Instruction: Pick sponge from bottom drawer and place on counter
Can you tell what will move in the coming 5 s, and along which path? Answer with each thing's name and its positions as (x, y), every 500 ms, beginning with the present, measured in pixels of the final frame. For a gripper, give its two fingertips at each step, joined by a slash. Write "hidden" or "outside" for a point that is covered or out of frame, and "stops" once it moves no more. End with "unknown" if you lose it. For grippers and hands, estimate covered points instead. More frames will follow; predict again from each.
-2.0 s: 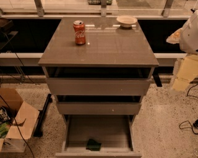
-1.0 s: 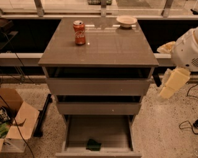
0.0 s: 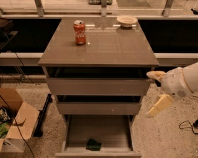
robot gripper: (147, 116)/(147, 74) (145, 118)/(145, 77) (135, 123)/(138, 85) (122, 130)/(128, 96) (109, 138)/(118, 107) (105, 142)/(114, 115) (101, 144)/(111, 119) (96, 145)/(106, 123) (92, 147)/(102, 126) (89, 148)/(99, 128) (86, 148)/(97, 129)

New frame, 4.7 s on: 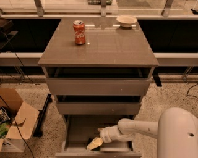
green sponge: (93, 145) (93, 145) (93, 145) (93, 145) (93, 145) (93, 145) (94, 145) (94, 146) (93, 142) (93, 137) (101, 133)
robot gripper: (88, 148)/(98, 129) (85, 147)/(97, 129) (82, 146)/(96, 129) (82, 146)/(96, 130) (82, 148)/(96, 133) (84, 149)/(95, 137) (86, 147)/(93, 139) (87, 145)/(90, 141) (85, 140)/(87, 137) (84, 135)/(85, 133) (91, 132)/(92, 131)

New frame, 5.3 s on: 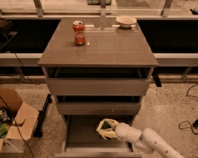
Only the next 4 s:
green sponge: (107, 130) (113, 121) (115, 106) (112, 91) (110, 76) (106, 60) (99, 42) (97, 36) (101, 37)
robot gripper: (97, 131)/(98, 129) (101, 124)/(102, 122) (102, 111)/(102, 108) (99, 98)/(100, 94) (97, 84)/(97, 80) (94, 69)/(93, 65) (88, 51)/(87, 46) (86, 44)/(86, 39) (89, 44)/(90, 38)

